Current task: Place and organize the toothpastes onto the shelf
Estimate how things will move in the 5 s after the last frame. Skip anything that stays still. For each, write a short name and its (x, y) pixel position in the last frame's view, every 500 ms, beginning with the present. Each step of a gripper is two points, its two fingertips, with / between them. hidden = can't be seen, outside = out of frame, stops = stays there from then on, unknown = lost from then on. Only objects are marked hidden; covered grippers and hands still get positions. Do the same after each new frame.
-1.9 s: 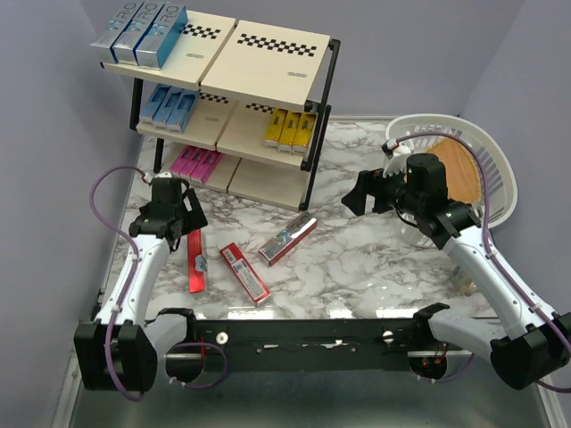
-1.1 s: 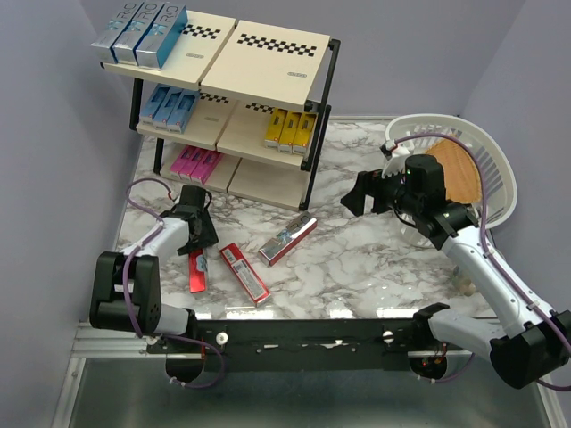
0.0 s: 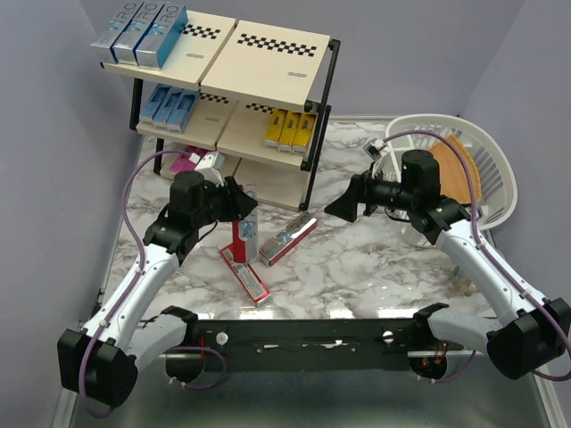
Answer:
red and silver toothpaste box: (244, 227) (300, 229) (314, 231) (314, 232) (310, 235) (310, 235) (317, 220) (319, 212) stops
robot's left gripper: (246, 202)/(257, 201) (311, 207)/(319, 211) (334, 210)/(339, 215) (330, 211)/(334, 217) (325, 215)/(328, 221) (320, 212)/(329, 225) (291, 204)/(310, 222) (292, 221)/(313, 244) (297, 218)/(318, 237) (293, 221)/(313, 236) (293, 220)/(311, 232)
robot's right gripper: (326, 209)/(341, 197) (320, 214)/(326, 203) (320, 212)/(323, 201) (320, 213)/(322, 203) (321, 212)/(322, 206) (322, 213)/(323, 208) (332, 192)/(337, 193) (340, 188)/(344, 193) (339, 194)/(343, 200) stops

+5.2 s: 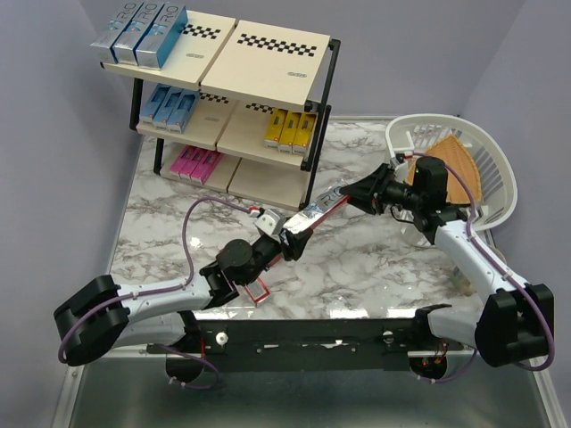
red and silver toothpaste box: (317, 210) (316, 212) (310, 217) (305, 185) (288, 110) (274, 57) (279, 60) (280, 67) stops
robot's left gripper: (296, 218)/(312, 229) (300, 215)/(314, 225) (295, 214)/(308, 224) (294, 183)/(309, 194) (275, 106)/(296, 117) (264, 57)/(285, 64) (263, 56)/(285, 64) (251, 66)/(288, 80) (224, 60)/(263, 80) (230, 75)/(256, 102) (248, 67)/(265, 97)
robot's right gripper: (340, 191)/(343, 199) (343, 187)/(344, 196) (341, 181)/(346, 199) (355, 167)/(369, 177) (388, 160)/(414, 166) (384, 168)/(411, 173) (384, 169)/(410, 173) (383, 169)/(409, 173) (381, 170)/(407, 173) stops

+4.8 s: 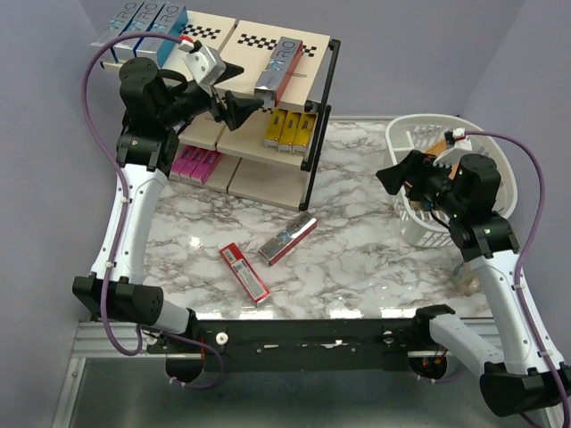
red and silver toothpaste box: (278, 70) (280, 68) (282, 63) (283, 62) (284, 62) (284, 62) (284, 62) (287, 62) (292, 63) (296, 64) (298, 64)
robot's left gripper: (243, 68)/(262, 99) (256, 70)/(270, 97) (262, 65)/(273, 90) (265, 63)/(273, 88) (240, 44)/(257, 69) (216, 30)/(250, 34) (224, 48)/(258, 49) (238, 51)/(271, 57) (246, 48)/(279, 56) (254, 42)/(285, 53) (240, 38)/(274, 47)

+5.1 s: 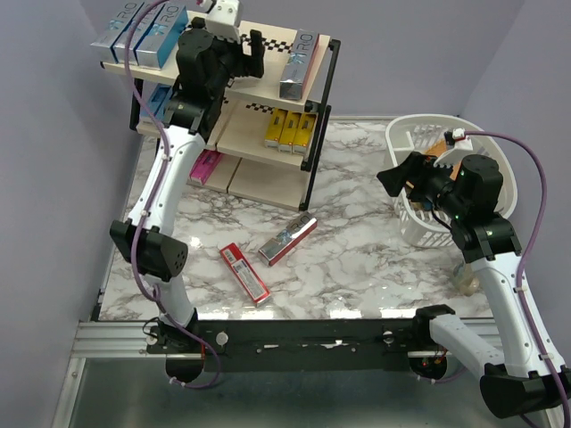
red and silver toothpaste box: (287, 238) (287, 238) (287, 238) (287, 238) (287, 238) (288, 238) (293, 235) (297, 233) stops
robot's left gripper: (227, 37)/(262, 45) (174, 112)/(214, 115) (232, 221)/(257, 224) (254, 242)/(275, 238) (259, 255)/(282, 250) (259, 262)/(284, 257) (262, 261)/(287, 257) (273, 254)/(297, 251) (279, 254)/(302, 251) (268, 246)/(292, 251) (261, 233)/(285, 246)
robot's right gripper: (380, 173)/(406, 175) (370, 186)/(394, 189) (346, 207)/(364, 215) (327, 206)/(342, 213) (315, 204)/(329, 210) (310, 204)/(324, 210) (307, 203)/(321, 209) (306, 204)/(319, 210) (308, 203)/(322, 210) (310, 207)/(325, 213) (312, 205)/(327, 209)

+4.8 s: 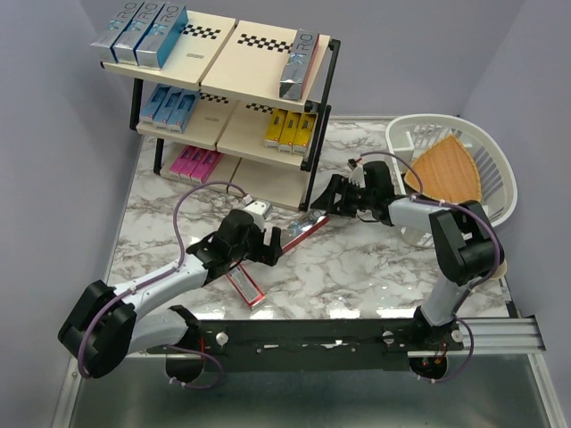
red and silver toothpaste box: (299, 233) (301, 232) (303, 232) (305, 232) (303, 232) (300, 216) (287, 167) (263, 84) (255, 37) (268, 37) (273, 62)
robot's left gripper: (258, 241)/(282, 251) (268, 230)/(291, 245) (281, 242)/(300, 259) (280, 243)/(299, 255) (283, 249)/(295, 256) (280, 241)/(293, 249) (264, 195)/(279, 206) (235, 123)/(257, 131) (235, 76)/(255, 81) (247, 73)/(266, 77) (246, 67)/(272, 70)
robot's right gripper: (311, 207)/(327, 211) (313, 203)/(330, 206) (316, 204)/(333, 206) (318, 206)/(335, 208) (322, 206)/(339, 208) (334, 200)/(355, 201) (361, 175)/(388, 175) (363, 173)/(391, 173) (361, 176)/(389, 176) (359, 178)/(386, 178) (357, 179)/(384, 179)

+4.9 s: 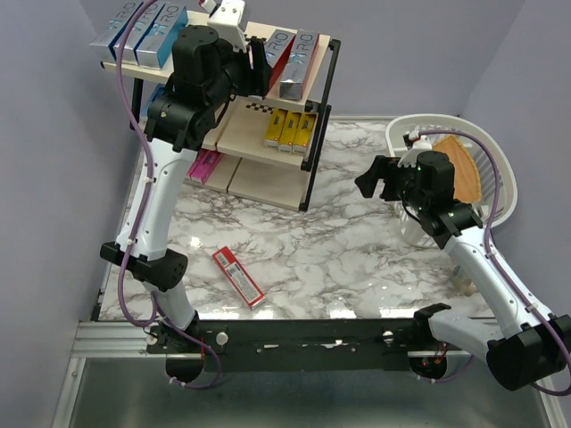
robot's left gripper: (244, 65)/(270, 69) (255, 69)/(273, 68) (255, 62)/(280, 59) (255, 57)/(278, 54) (253, 66)/(276, 61) (262, 64)/(284, 58) (258, 63)/(283, 59) (175, 118)/(214, 115) (129, 203)/(168, 197) (114, 230)/(155, 223) (130, 232)/(169, 228)
robot's right gripper: (358, 179)/(384, 179) (357, 179)/(384, 179) (356, 181)/(383, 181) (355, 181)/(382, 181) (356, 183)/(382, 182) (356, 183)/(382, 182) (350, 193)/(375, 189) (310, 235)/(330, 224) (244, 243)/(266, 229) (217, 269)/(239, 254) (231, 275)/(249, 261)

